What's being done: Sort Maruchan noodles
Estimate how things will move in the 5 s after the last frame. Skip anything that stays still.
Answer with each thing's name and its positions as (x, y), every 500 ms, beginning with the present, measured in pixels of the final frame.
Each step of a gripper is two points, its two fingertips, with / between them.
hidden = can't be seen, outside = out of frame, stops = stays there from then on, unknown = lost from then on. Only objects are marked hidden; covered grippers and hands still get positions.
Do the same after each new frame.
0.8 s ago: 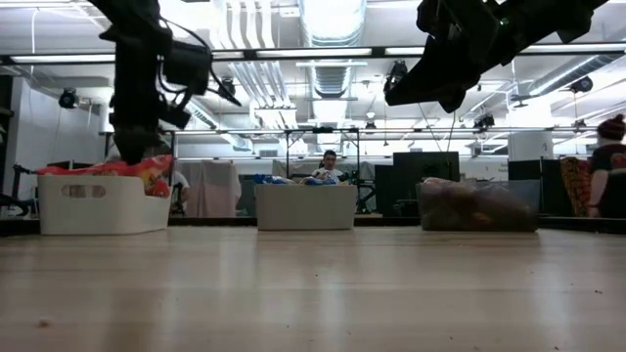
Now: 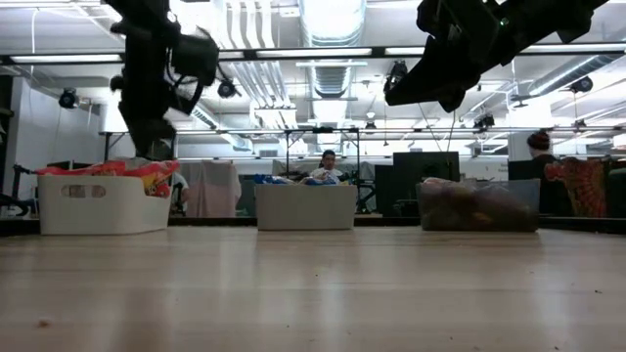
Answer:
robot's left gripper: (139, 147)/(142, 153) (131, 170)/(132, 173) (180, 120)/(181, 121) (188, 83)/(187, 81) (166, 78)/(164, 75) (162, 73)/(160, 70) (165, 80)/(162, 77) stops
robot's right gripper: (387, 100)/(387, 100) (387, 100)/(387, 100) (401, 99)/(401, 99) (459, 67)/(459, 67) (495, 58)/(495, 58) (488, 76)/(488, 76) stops

